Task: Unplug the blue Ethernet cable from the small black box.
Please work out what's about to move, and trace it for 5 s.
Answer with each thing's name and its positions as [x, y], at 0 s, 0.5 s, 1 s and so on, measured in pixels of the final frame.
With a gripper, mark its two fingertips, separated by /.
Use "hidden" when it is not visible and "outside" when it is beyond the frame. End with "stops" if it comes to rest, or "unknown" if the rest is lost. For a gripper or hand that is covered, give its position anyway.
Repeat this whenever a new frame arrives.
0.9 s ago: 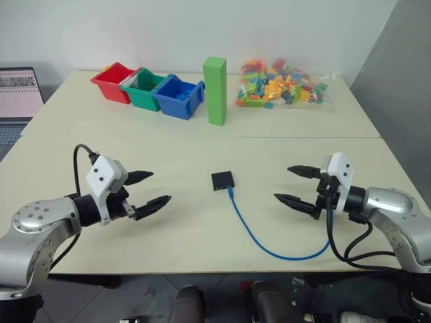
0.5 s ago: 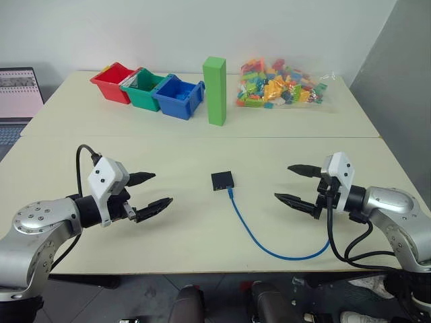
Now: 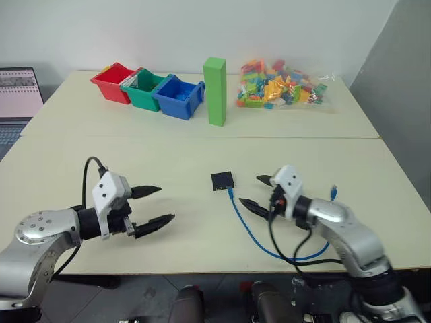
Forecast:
small black box: [223, 181] [221, 181] [220, 182] [203, 183] [188, 185] [186, 189] [187, 196] [187, 204] [187, 206] [187, 208] [179, 208]
blue Ethernet cable: [284, 236] [290, 232] [296, 228] [293, 216] [287, 208] [286, 208] [289, 211] [291, 214] [290, 215] [290, 215] [299, 212]
left gripper: [162, 188]/[175, 215] [164, 187]/[177, 211] [166, 186]/[178, 207] [175, 185]/[185, 200] [187, 187]/[192, 197] [190, 191]/[194, 199] [191, 200]/[194, 207] [192, 208]/[195, 215] [192, 210]/[195, 217] [191, 212]/[194, 218] [185, 211]/[188, 218]
right gripper: [256, 177]/[238, 199] [246, 178]/[235, 193] [236, 179]/[231, 187] [217, 175]/[216, 182] [201, 173]/[202, 179] [200, 175]/[201, 185] [209, 178]/[207, 194] [207, 188]/[204, 202] [204, 193]/[202, 204] [204, 197]/[203, 205] [221, 187]/[219, 192]

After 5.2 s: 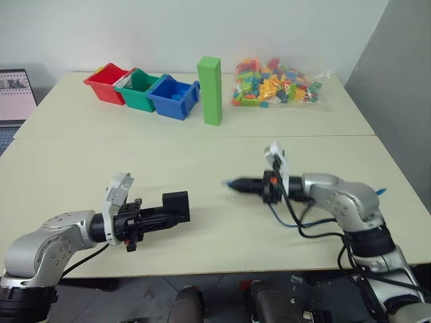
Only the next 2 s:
small black box: [176, 207] [173, 195] [166, 164] [162, 143] [160, 151]
blue Ethernet cable: [303, 211] [319, 188] stops
left gripper: [182, 211]/[185, 217] [180, 199]/[183, 205] [172, 166]/[176, 171] [162, 142]/[169, 144] [164, 151]/[172, 154]
right gripper: [229, 182]/[228, 186] [250, 130]/[247, 135] [259, 123]/[244, 137] [224, 149]/[211, 173] [226, 147]/[212, 170]

